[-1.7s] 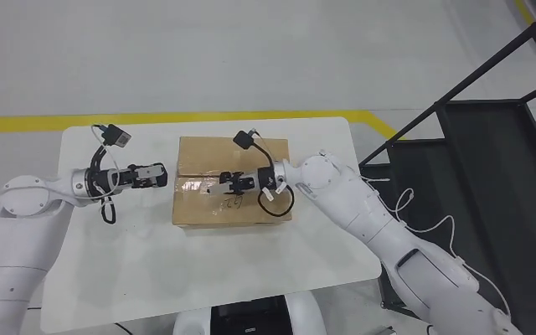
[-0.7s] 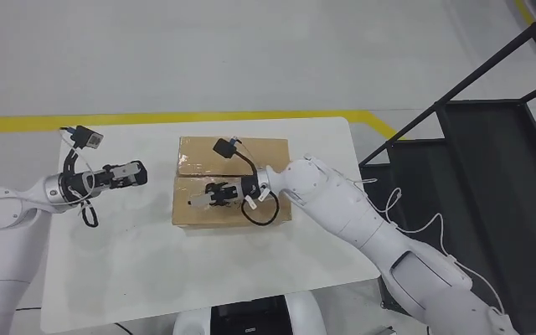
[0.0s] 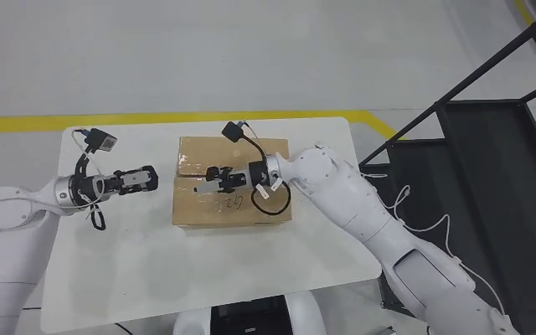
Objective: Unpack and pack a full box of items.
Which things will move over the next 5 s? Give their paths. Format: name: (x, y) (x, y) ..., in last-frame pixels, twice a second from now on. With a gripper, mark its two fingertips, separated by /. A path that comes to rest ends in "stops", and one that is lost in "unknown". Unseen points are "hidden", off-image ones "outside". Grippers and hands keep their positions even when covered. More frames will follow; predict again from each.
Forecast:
robot's left gripper: (160, 176)/(147, 176) (198, 188)/(192, 196) (224, 176)/(231, 184) (217, 181)/(230, 186) (188, 172)/(201, 174) (169, 165)/(178, 166) (195, 173)/(191, 181) (211, 171)/(214, 172) (199, 176)/(203, 173) (178, 162)/(171, 161) (172, 191)/(172, 187)
robot's right gripper: (196, 191)/(208, 180) (260, 174)/(268, 163) (302, 166)/(307, 159) (306, 171)/(309, 164) (303, 173)/(308, 164) (297, 177)/(302, 168) (266, 184)/(272, 175) (245, 179)/(256, 176) (261, 172)/(270, 171) (282, 173)/(289, 170) (279, 177)/(286, 172)

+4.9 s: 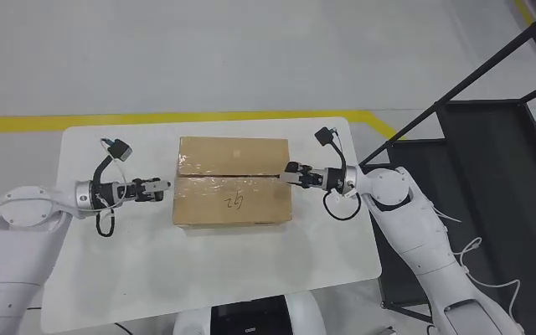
robot's left gripper: (167, 188)/(167, 184) (172, 187)/(175, 184) (177, 188)/(177, 188) (184, 179)/(184, 179) (196, 166)/(196, 166) (166, 187)/(178, 181) (172, 185)/(182, 182) (184, 180)/(188, 181) (193, 187)/(196, 185) (192, 190)/(202, 189) (199, 193)/(204, 193)
robot's right gripper: (279, 177)/(286, 172) (277, 177)/(284, 171) (273, 180)/(281, 174) (263, 194)/(275, 186) stops

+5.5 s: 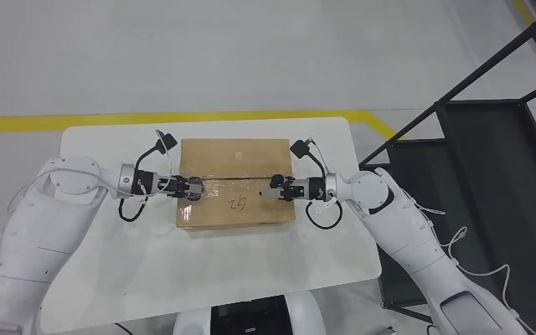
robot's left gripper: (205, 190)/(205, 190) (206, 179)/(206, 179) (213, 180)/(213, 180) (190, 159)/(190, 159) (225, 182)/(225, 183) (211, 186)/(211, 186) (182, 179)/(182, 179) (162, 165)/(162, 165) (188, 166)/(188, 166) (211, 172)/(211, 172) (195, 173)/(196, 173)
robot's right gripper: (261, 195)/(272, 185) (261, 195)/(272, 185) (263, 194)/(274, 185) (266, 190)/(275, 179) (270, 185)/(280, 176) (270, 187)/(281, 177) (267, 188)/(278, 177) (268, 187)/(279, 177) (274, 192)/(278, 178) (300, 190)/(295, 177) (300, 186)/(298, 178)

